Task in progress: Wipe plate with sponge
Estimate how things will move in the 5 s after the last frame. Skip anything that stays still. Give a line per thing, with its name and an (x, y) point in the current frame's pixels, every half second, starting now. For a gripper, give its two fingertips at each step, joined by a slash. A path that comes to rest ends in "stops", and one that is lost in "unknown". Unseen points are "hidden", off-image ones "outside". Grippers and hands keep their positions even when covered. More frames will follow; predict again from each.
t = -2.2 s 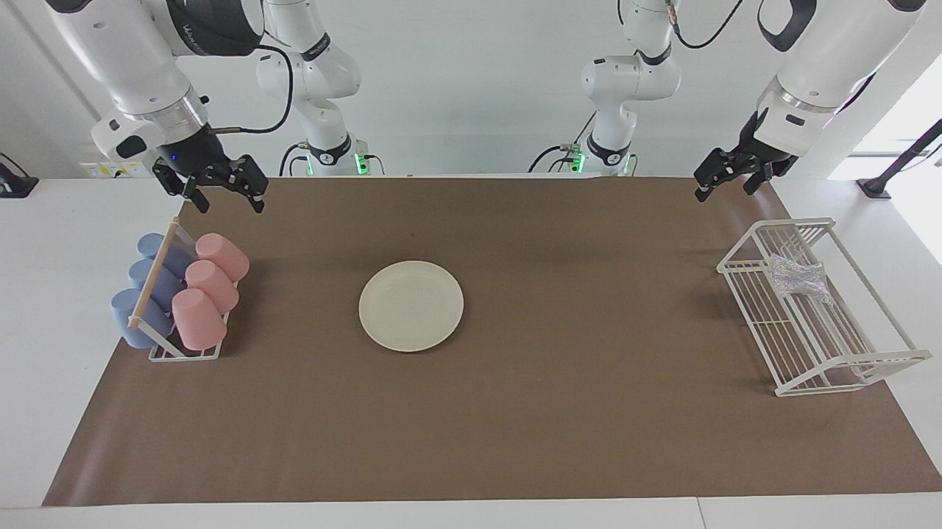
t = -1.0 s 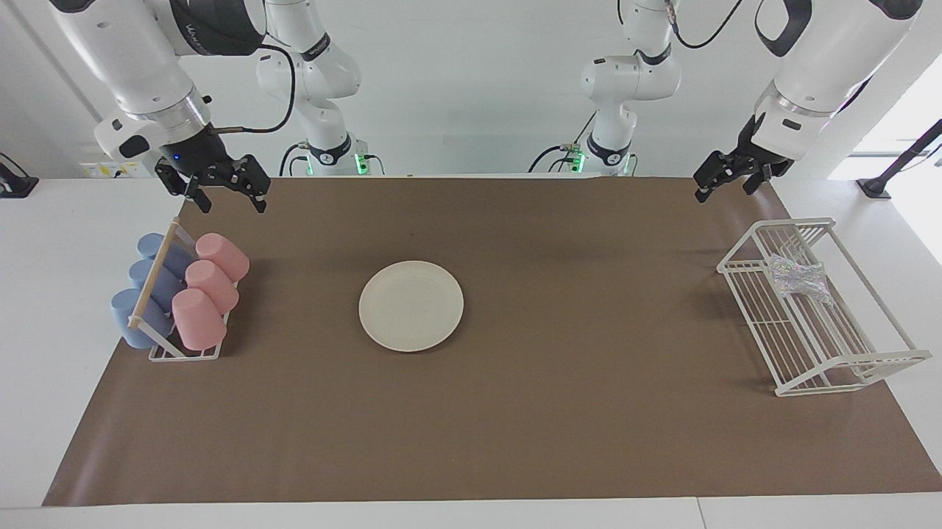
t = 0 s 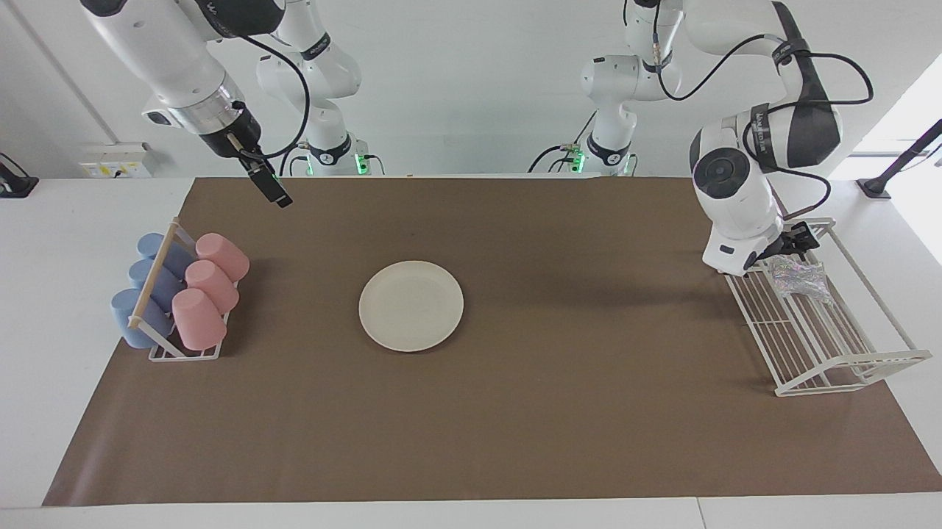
silvery mesh sponge: (798, 278) (798, 278) (802, 281) (811, 282) (798, 266) (728, 246) (654, 231) (566, 211) (521, 188) (501, 172) (498, 165)
robot's left gripper: (754, 275)/(805, 259) (766, 281)/(816, 265) (783, 281)/(809, 272) (795, 278)/(798, 277) (790, 256)/(793, 254) (723, 232)/(725, 231) (658, 224)/(659, 223) (583, 201)/(583, 201) (531, 176)/(532, 176) (518, 160)/(518, 162) (515, 152)/(516, 153)
robot's right gripper: (272, 170)/(290, 202) (287, 161)/(305, 193) (326, 152)/(334, 189) (343, 147)/(351, 184) (359, 145)/(367, 181) (385, 140)/(393, 175) (392, 138)/(402, 172) (416, 138)/(429, 169) (454, 139)/(464, 167) (479, 143)/(488, 171) (485, 147)/(493, 170)

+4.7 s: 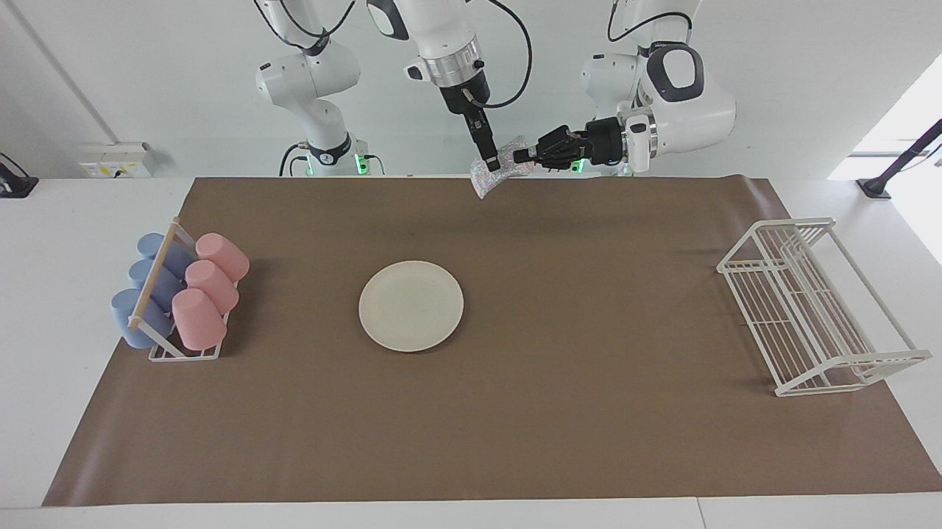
silvery mesh sponge: (499, 169) (498, 162) (496, 160) (477, 177) (458, 228) (433, 303) (398, 316) (435, 303) (407, 314) (417, 310) (431, 296)
robot's left gripper: (518, 158)/(518, 159) (514, 149)/(514, 151) (513, 147)/(513, 149) (516, 138)/(520, 155) (536, 151)/(546, 171) (560, 171)/(579, 186) (574, 181)/(600, 194) (584, 189)/(613, 199) (613, 202)/(647, 208) (647, 209)/(688, 211) (654, 211)/(696, 212)
robot's right gripper: (485, 144)/(495, 171) (487, 154)/(492, 167) (490, 161)/(491, 164) (469, 179)/(470, 182) (443, 275)/(444, 277) (424, 307)/(426, 309) (388, 321)/(390, 323) (430, 305)/(431, 307) (395, 319)/(397, 321) (413, 312)/(415, 314) (425, 304)/(426, 306)

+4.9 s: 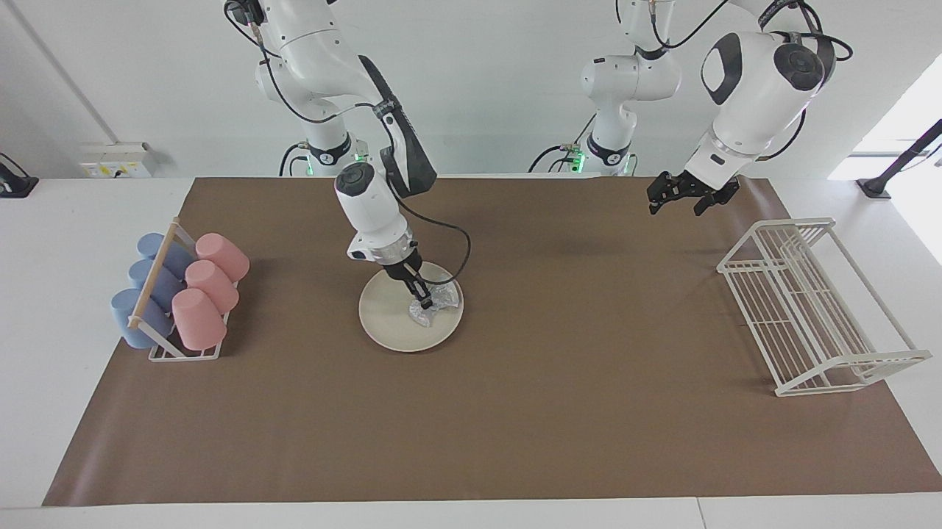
silvery mesh sponge: (434, 303) (413, 246) (407, 192) (451, 163) (457, 161) (456, 162) (457, 161) (457, 161) (465, 162) (492, 172) (520, 182)
robot's left gripper: (655, 211)/(696, 212) (633, 207)/(668, 211) (594, 191)/(611, 198) (547, 173)/(558, 183) (505, 165)/(517, 175) (474, 162)/(488, 173) (473, 165)/(475, 166) (475, 163)/(476, 163) (486, 165)/(487, 165) (509, 178)/(510, 179) (548, 186)/(549, 186)
robot's right gripper: (425, 306)/(427, 308) (402, 250)/(403, 252) (400, 177)/(401, 181) (449, 163)/(451, 166) (448, 167)/(450, 170) (448, 167)/(450, 170) (449, 166)/(450, 169) (446, 162)/(451, 171) (396, 168)/(426, 188) (314, 197)/(355, 205) (266, 215)/(315, 215)

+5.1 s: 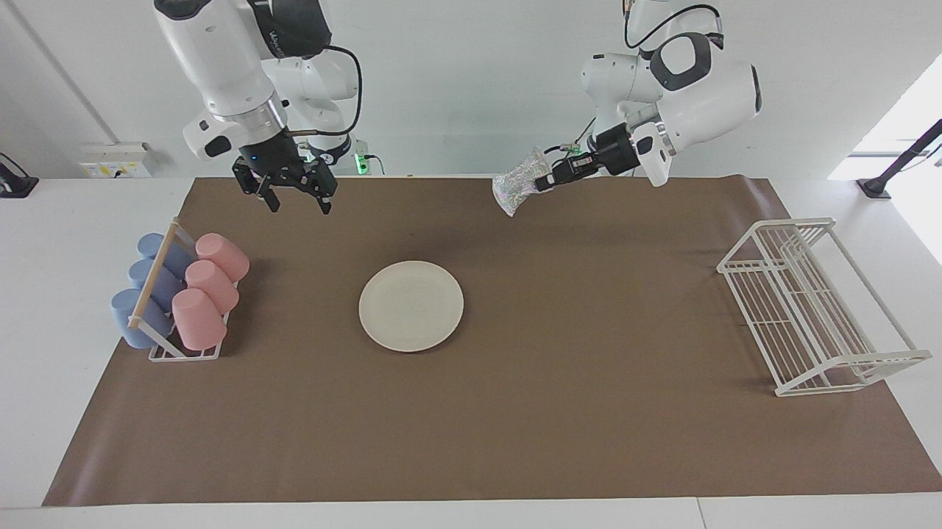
silvery mesh sponge: (521, 182) (576, 177) (618, 191) (703, 210) (771, 222) (807, 247) (818, 265) (802, 270) stops
robot's left gripper: (556, 186)/(557, 186) (592, 184)/(594, 185) (646, 197)/(648, 197) (708, 203)/(711, 203) (771, 210)/(774, 209) (816, 246)/(819, 245) (808, 259)/(811, 258) (796, 265)/(799, 263) (786, 273)/(805, 261) (774, 280)/(814, 255) (765, 283)/(809, 255)
robot's right gripper: (257, 219)/(308, 218) (236, 226)/(288, 222) (230, 219)/(281, 217) (220, 219)/(272, 216) stops

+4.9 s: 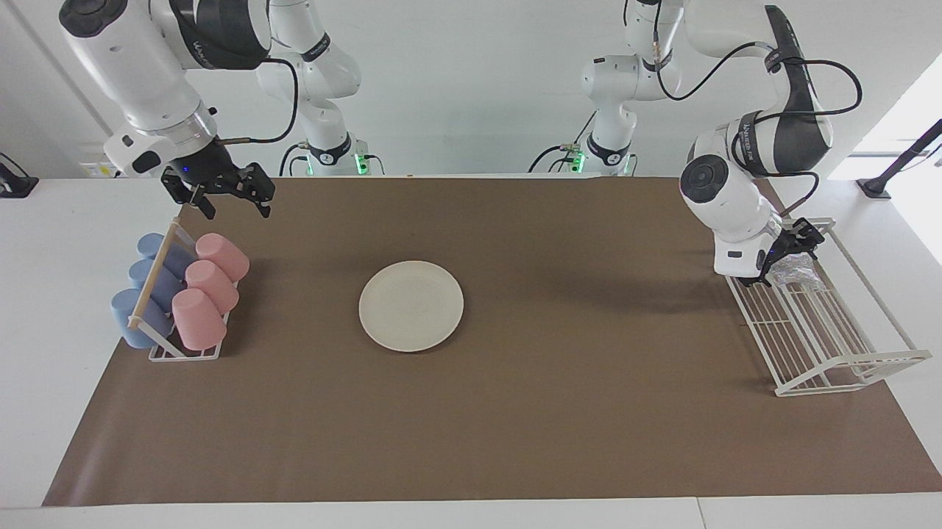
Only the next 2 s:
robot's left gripper: (766, 282)/(810, 255) (753, 283)/(796, 254) (718, 263)/(757, 238) (692, 198)/(732, 183) (690, 182)/(728, 173)

